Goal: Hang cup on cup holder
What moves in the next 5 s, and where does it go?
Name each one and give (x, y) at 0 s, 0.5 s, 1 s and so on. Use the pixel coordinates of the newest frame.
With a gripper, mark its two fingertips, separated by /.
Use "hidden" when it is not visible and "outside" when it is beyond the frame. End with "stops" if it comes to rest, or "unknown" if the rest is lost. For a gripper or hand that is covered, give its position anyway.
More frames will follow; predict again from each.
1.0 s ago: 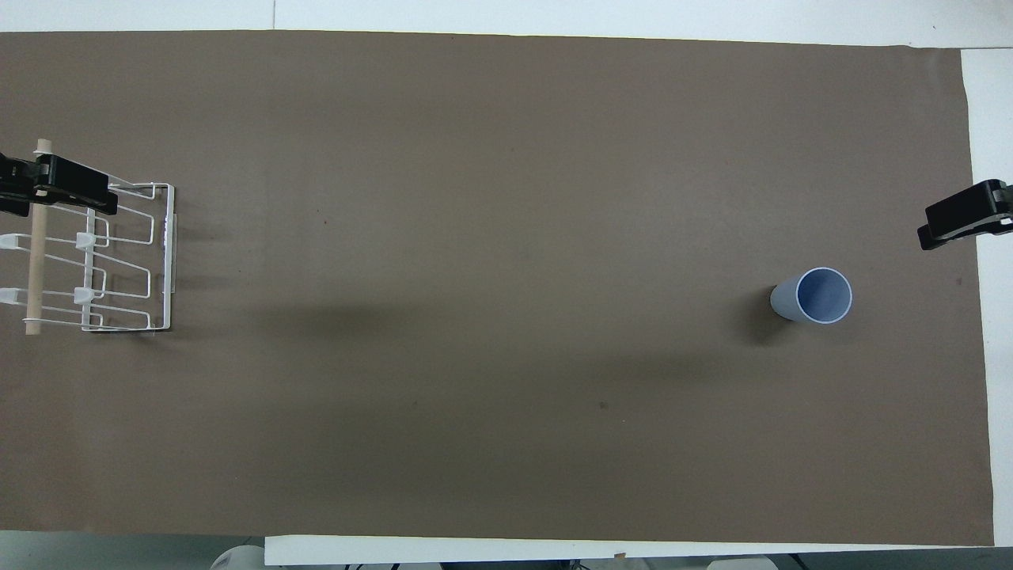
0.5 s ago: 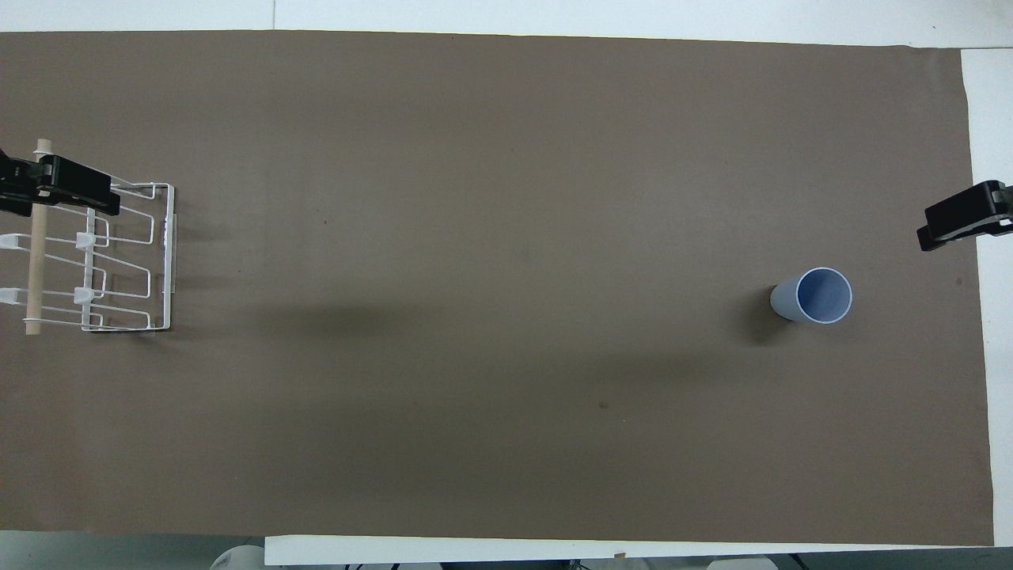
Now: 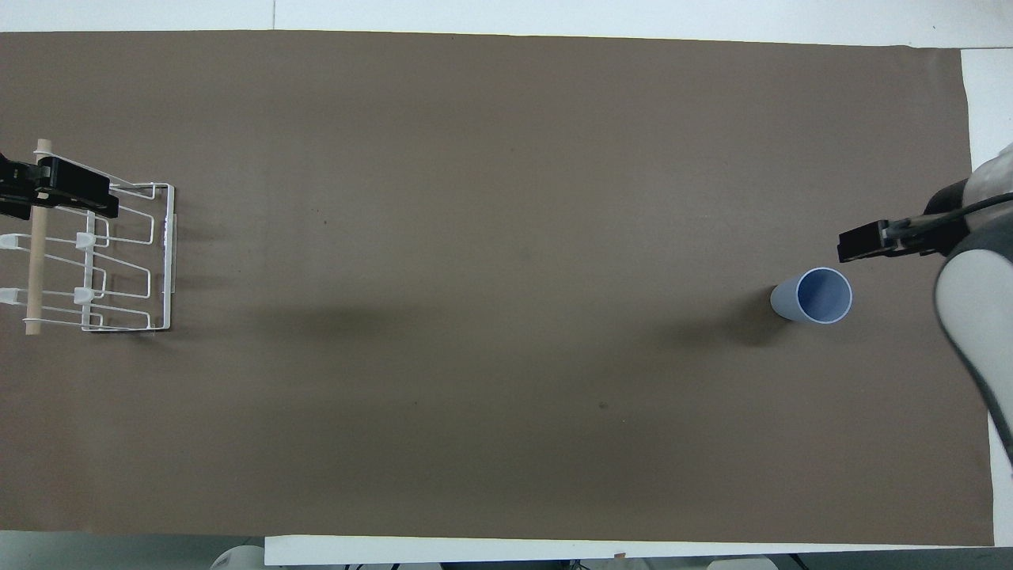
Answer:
blue plastic cup: (812, 296) (812, 296) (812, 296) (810, 295) (799, 291) (622, 225) (422, 239) (375, 253) (364, 248) (325, 226) (207, 209)
robot's left gripper: (105, 206)/(22, 210) (105, 205)/(22, 211) (105, 204)/(21, 212) (105, 199)/(22, 219) (112, 186)/(35, 224) (215, 160)/(172, 234) (309, 175)/(288, 263) (354, 216)/(336, 292) (358, 220)/(349, 278) (315, 202)/(313, 258) (169, 179)/(162, 234)
robot's right gripper: (916, 247)/(842, 254) (887, 274)/(828, 288) (866, 286)/(816, 298) (836, 293)/(831, 294) (826, 290)/(824, 290) (647, 236)/(645, 235) (441, 263)/(439, 261) (403, 277)/(402, 275) (411, 276)/(408, 273) (543, 241)/(513, 203) (785, 247)/(722, 230)

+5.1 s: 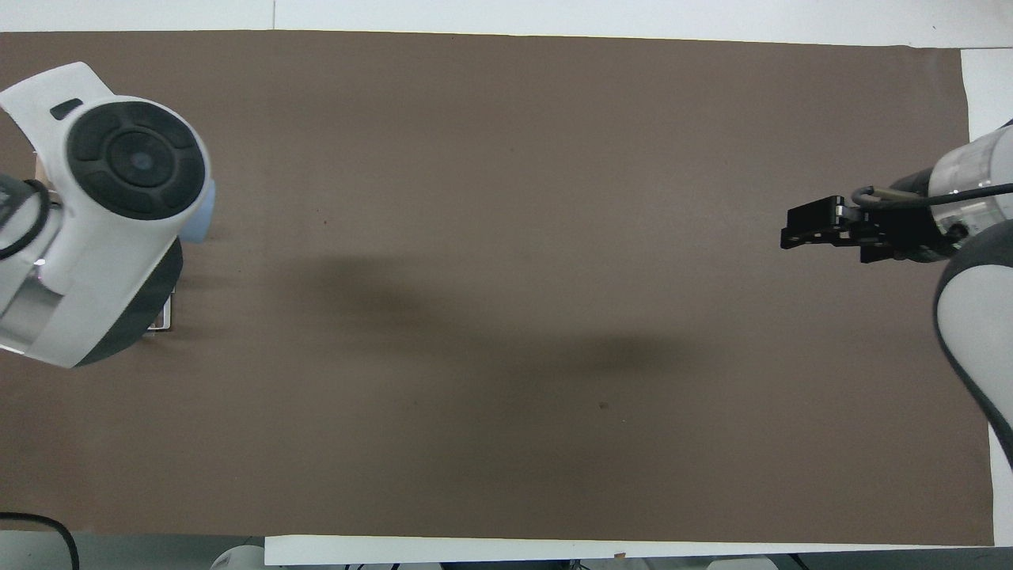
blue plastic cup: (169, 204) (30, 155) (59, 156) (107, 183) (117, 204) stops
robot's left gripper: (117, 164)/(108, 220) (14, 117)/outside (31, 126)/(15, 176) (68, 149)/(49, 198) (26, 115)/outside outside (48, 188)/outside (176, 221)/(92, 237) (180, 214)/(93, 215) (166, 208)/(78, 210) (135, 220)/(45, 226)
robot's right gripper: (847, 251)/(775, 237) (966, 271)/(880, 254) outside/(930, 241) outside/(928, 257) stops

